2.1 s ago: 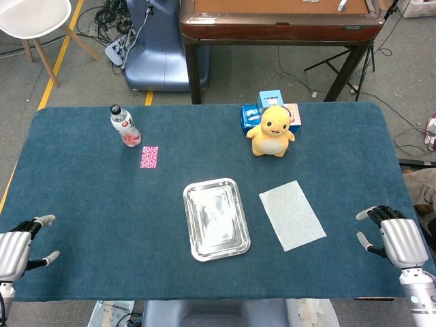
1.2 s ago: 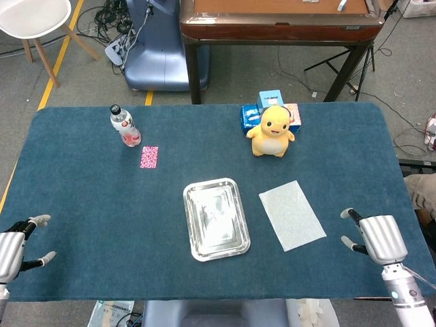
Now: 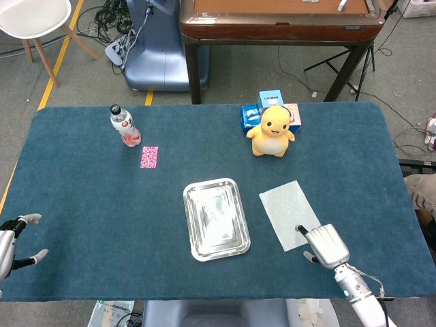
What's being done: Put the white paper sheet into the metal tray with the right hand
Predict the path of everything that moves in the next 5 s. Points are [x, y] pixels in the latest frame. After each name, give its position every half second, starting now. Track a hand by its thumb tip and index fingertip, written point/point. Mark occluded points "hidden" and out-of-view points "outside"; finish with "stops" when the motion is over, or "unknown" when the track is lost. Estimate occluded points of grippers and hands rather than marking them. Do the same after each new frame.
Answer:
white paper sheet: [292, 215] [292, 215] [292, 215] [292, 215] [292, 215] [291, 212] [290, 211] [290, 210] [289, 208] [286, 204] [282, 201]
left robot hand: [48, 251]/[41, 216] [46, 250]/[38, 216] [44, 249]/[36, 217] [43, 249]/[36, 217] [43, 249]/[35, 217] [44, 249]/[36, 218] [44, 249]/[37, 218] [44, 249]/[37, 218] [44, 249]/[36, 218] [40, 248]/[32, 217] [34, 248]/[25, 217]
right robot hand: [305, 253]/[297, 229] [300, 251]/[292, 228] [295, 251]/[287, 229] [293, 250]/[285, 229] [292, 249]/[283, 226] [288, 243]/[282, 225] [287, 240]/[283, 226] [286, 238]/[284, 227] [284, 232]/[284, 222] [281, 220]/[281, 210] [274, 206]/[275, 197]

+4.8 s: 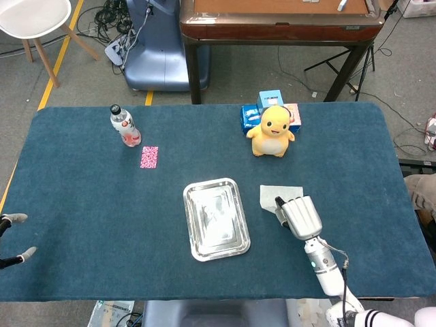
white paper sheet: [283, 202] [280, 198] [279, 193] [264, 187] [236, 186] [216, 194] [209, 206] [210, 216] [214, 221] [220, 219] [220, 218]
left robot hand: [36, 248]/[27, 217] [31, 248]/[21, 217] [28, 248]/[18, 217] [24, 247]/[13, 216] [18, 247]/[5, 215] [15, 247]/[3, 216] [16, 248]/[4, 216] [18, 248]/[6, 217] [19, 248]/[7, 217] stops
right robot hand: [277, 210]/[277, 201] [269, 198]/[270, 188] [262, 188]/[263, 180] [245, 182]/[244, 173] [214, 185]/[211, 177] [192, 197]/[188, 190] [186, 213]/[180, 206] [187, 226]/[180, 219] [193, 236]/[184, 229] [200, 238]/[192, 231] [201, 239]/[193, 233]

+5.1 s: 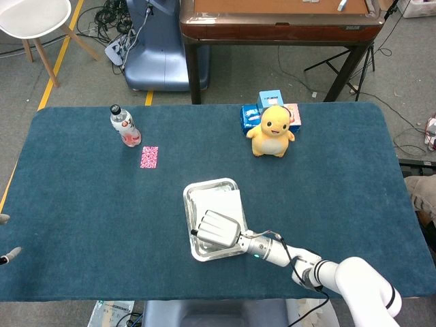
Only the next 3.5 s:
left robot hand: [21, 248]/[10, 217] [20, 248]/[10, 217] [20, 249]/[8, 217] [23, 249]/[12, 218] [25, 249]/[15, 218] [28, 249]/[17, 218] [32, 250]/[22, 219] [37, 251]/[29, 219]
right robot hand: [200, 239]/[192, 233] [200, 244]/[191, 239] [204, 243]/[182, 232] [207, 245]/[178, 229] [218, 242]/[192, 223] [254, 232]/[239, 212] [313, 228]/[308, 205] [358, 226]/[361, 202]

